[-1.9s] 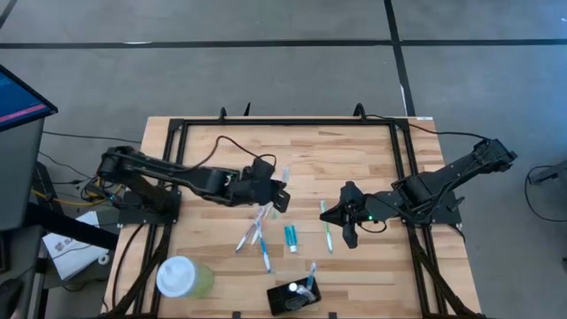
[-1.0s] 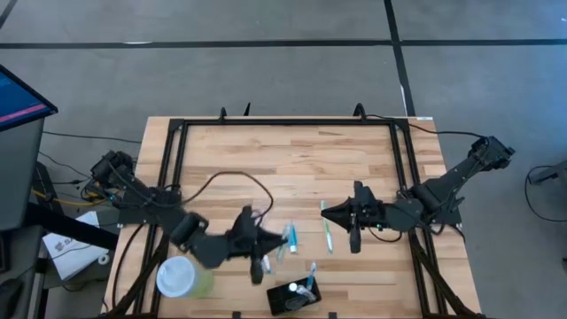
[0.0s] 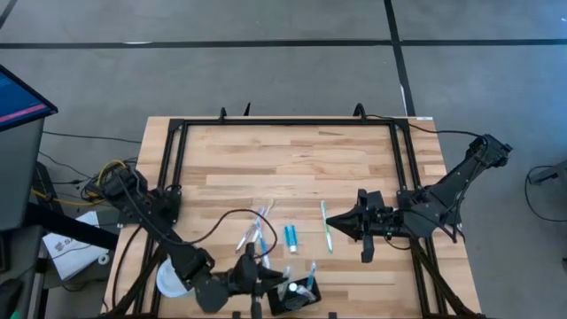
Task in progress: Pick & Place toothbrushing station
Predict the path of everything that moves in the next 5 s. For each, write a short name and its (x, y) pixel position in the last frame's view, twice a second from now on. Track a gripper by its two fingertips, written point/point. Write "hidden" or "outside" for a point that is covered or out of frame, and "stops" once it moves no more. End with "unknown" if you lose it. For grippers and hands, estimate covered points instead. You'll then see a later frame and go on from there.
pale green toothbrush: (284, 284) (284, 290) (284, 297) stops
robot's left gripper: (287, 278)/(287, 278) (285, 292)/(285, 293) (291, 298)/(291, 299) (286, 297)/(286, 298) (285, 300)/(285, 300) (286, 300)/(286, 300) (286, 300)/(286, 300) (285, 299)/(285, 301) (284, 297)/(285, 302) (284, 295)/(285, 307) (277, 292)/(277, 305)

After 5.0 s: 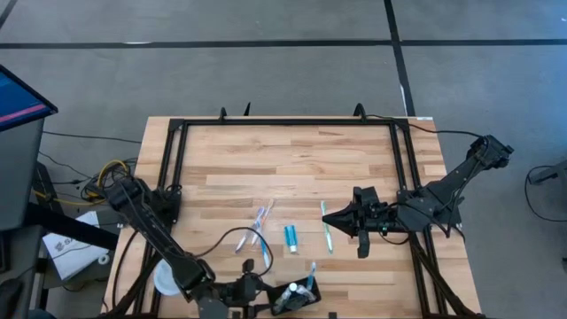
robot's left gripper: (277, 292)/(277, 305) (273, 270)/(275, 279) (264, 238)/(267, 242) (265, 212)/(269, 215) (262, 217)/(269, 222) (265, 213)/(272, 218) (264, 214)/(271, 219) (267, 214)/(273, 220) (265, 205)/(272, 211) (265, 206)/(271, 212) (267, 212)/(273, 219)
robot's right gripper: (322, 219)/(322, 219) (321, 220)/(321, 220) (317, 217)/(317, 217) (314, 210)/(314, 210) (316, 215)/(316, 215) (316, 215)/(316, 215) stops

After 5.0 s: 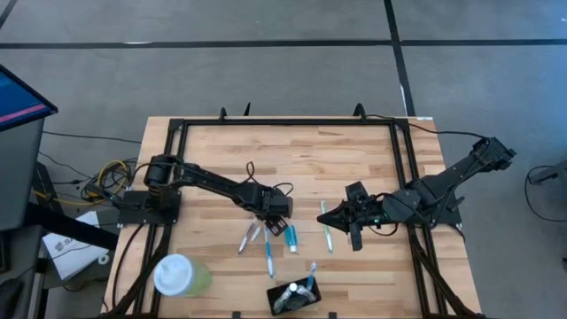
pink and white toothbrush: (264, 219) (264, 219) (265, 207) (266, 219) (267, 230) (268, 248) (269, 269) (275, 281) (277, 284) (279, 289) (280, 292)
purple and white toothbrush: (250, 230) (250, 230) (230, 206) stops
robot's left gripper: (267, 212)/(273, 219) (266, 212)/(269, 216) (273, 204)/(273, 204) (282, 197)/(283, 197) (282, 221)/(282, 221) (277, 252)/(277, 252) (271, 273)/(271, 273) (283, 273)/(283, 273) (280, 275)/(280, 275) (281, 286)/(281, 286) (283, 288)/(283, 288)

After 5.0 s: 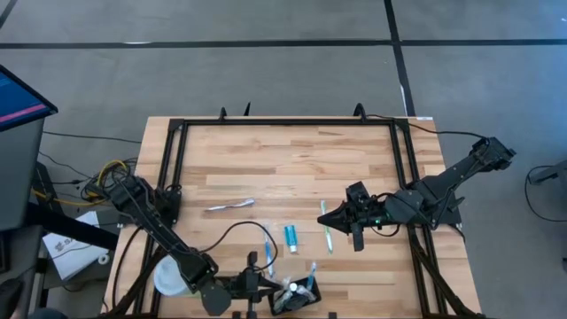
robot's left gripper: (283, 288)/(283, 288) (278, 290)/(278, 290) (280, 287)/(280, 287) (279, 292)/(279, 292) (279, 291)/(279, 291) (279, 292)/(279, 292) (278, 293)/(278, 293) (278, 295)/(278, 295) (276, 293)/(276, 295) (276, 289)/(276, 298) (276, 287)/(276, 301)

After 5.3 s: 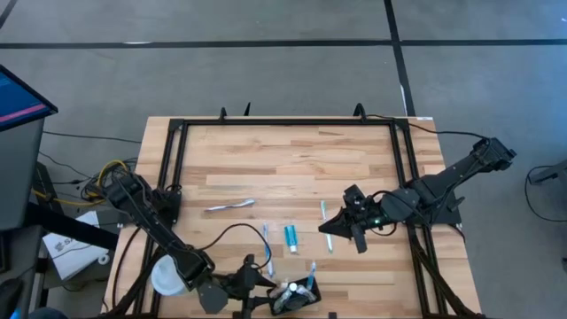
robot's left gripper: (276, 288)/(276, 300) (276, 275)/(275, 286) (280, 261)/(280, 269) (279, 254)/(280, 260) (268, 242)/(272, 247) (269, 237)/(272, 241) (267, 239)/(270, 244) (265, 242)/(269, 247) stops
robot's right gripper: (319, 229)/(319, 229) (322, 228)/(324, 223) (326, 230)/(330, 224) (338, 226)/(343, 221) (343, 224)/(350, 218) (347, 221)/(355, 214) (343, 222)/(350, 214) (337, 225)/(346, 219) (329, 232)/(340, 225) (323, 219)/(333, 213) (319, 216)/(329, 209)

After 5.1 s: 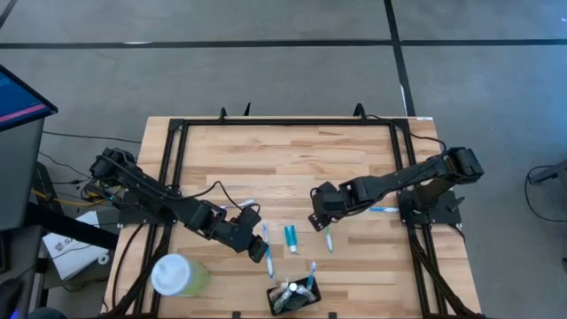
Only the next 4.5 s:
green and white toothbrush: (327, 227) (327, 227) (327, 227) (327, 227) (327, 227) (327, 227) (328, 227) (330, 224) (322, 215) (314, 206)
robot's right gripper: (319, 218)/(329, 212) (322, 227)/(332, 220) (322, 228)/(332, 221) (318, 220)/(328, 214) (317, 218)/(327, 212) (317, 221)/(327, 215) (320, 222)/(328, 218) (327, 224)/(327, 223) (326, 222)/(326, 221) (316, 201)/(316, 201)

